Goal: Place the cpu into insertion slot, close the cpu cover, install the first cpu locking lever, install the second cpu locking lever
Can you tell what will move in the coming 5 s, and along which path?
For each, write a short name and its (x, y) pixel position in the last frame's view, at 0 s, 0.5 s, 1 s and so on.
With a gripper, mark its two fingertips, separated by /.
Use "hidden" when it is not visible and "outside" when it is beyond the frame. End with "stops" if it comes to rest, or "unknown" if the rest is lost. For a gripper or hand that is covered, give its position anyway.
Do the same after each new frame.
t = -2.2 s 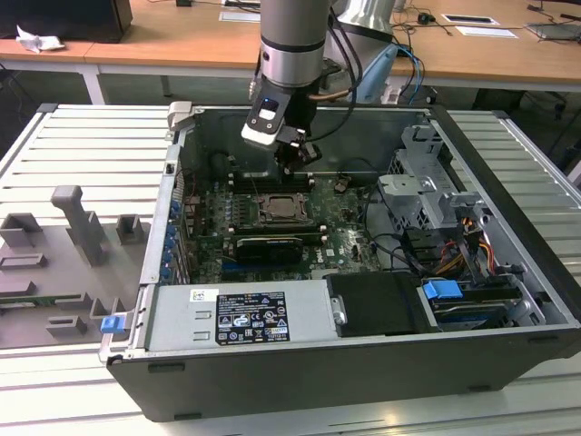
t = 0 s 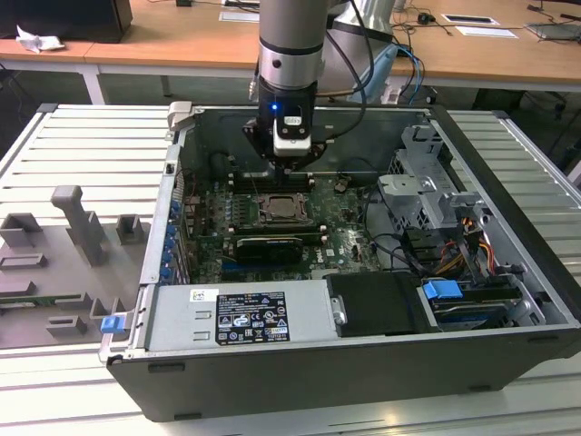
gripper: (281, 185)/(281, 185) (280, 185)/(280, 185) (280, 185)/(279, 185) (279, 185)/(279, 185) (279, 186)/(279, 185) (278, 186)/(278, 186) (272, 186)/(271, 186) (257, 186)/(256, 186) (242, 185)/(242, 185) (239, 180)/(239, 180) (241, 175)/(241, 175)

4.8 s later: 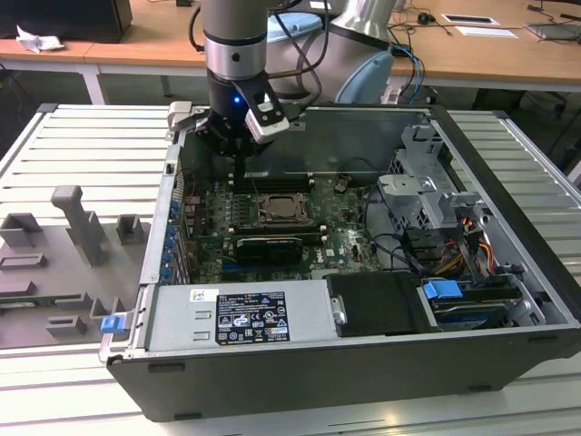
first metal CPU locking lever: (255, 186) (257, 185) (268, 185) (277, 187) (277, 187) (277, 188) (277, 188) (277, 188) stops
gripper: (240, 176)/(240, 176) (251, 174)/(250, 175) (268, 176)/(267, 176) (275, 177)/(275, 177) (276, 181)/(275, 181) (278, 182)/(278, 182) (280, 184)/(279, 184) (285, 184)/(284, 184) (287, 187)/(287, 187) stops

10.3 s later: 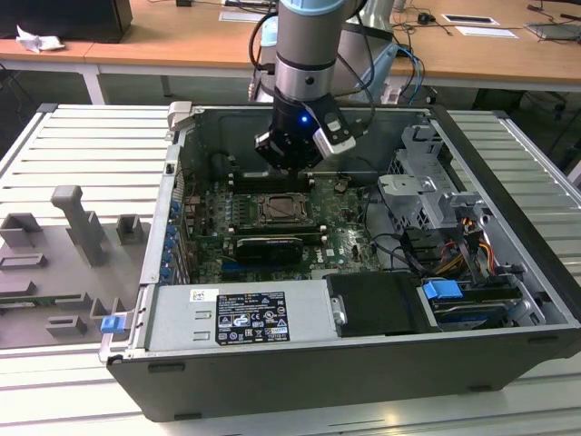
gripper: (291, 187)/(291, 187) (292, 196)/(292, 196) (294, 206)/(293, 206) (294, 212)/(294, 212) (286, 216)/(286, 216) (277, 221)/(276, 221) (275, 224)/(275, 225) (269, 226)/(269, 226) (262, 227)/(262, 227) (260, 227)/(259, 227) (258, 225)/(258, 225)

